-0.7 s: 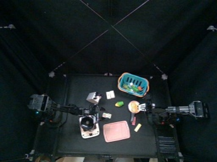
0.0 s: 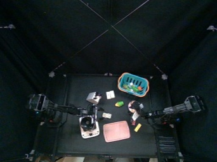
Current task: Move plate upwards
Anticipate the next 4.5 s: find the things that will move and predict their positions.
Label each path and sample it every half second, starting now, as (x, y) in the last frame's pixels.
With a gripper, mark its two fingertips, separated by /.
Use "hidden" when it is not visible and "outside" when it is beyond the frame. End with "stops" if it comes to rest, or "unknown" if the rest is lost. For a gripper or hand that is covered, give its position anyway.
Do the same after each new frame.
pink rectangular plate: (117, 131) (117, 131) (117, 131) (116, 131) (115, 129) (113, 124) (113, 121) (113, 122) (114, 123) (115, 123)
small white patterned box: (107, 116) (107, 116) (107, 116) (107, 116) (107, 115) (107, 112) (107, 109) stops
robot's right gripper: (125, 114)/(129, 108) (120, 124)/(122, 117) (119, 125)/(121, 118) (119, 125)/(120, 120) (119, 123)/(120, 119) (118, 118)/(120, 114) (119, 116)/(120, 113) (119, 119)/(120, 115) (121, 120)/(122, 117) (122, 120)/(123, 116)

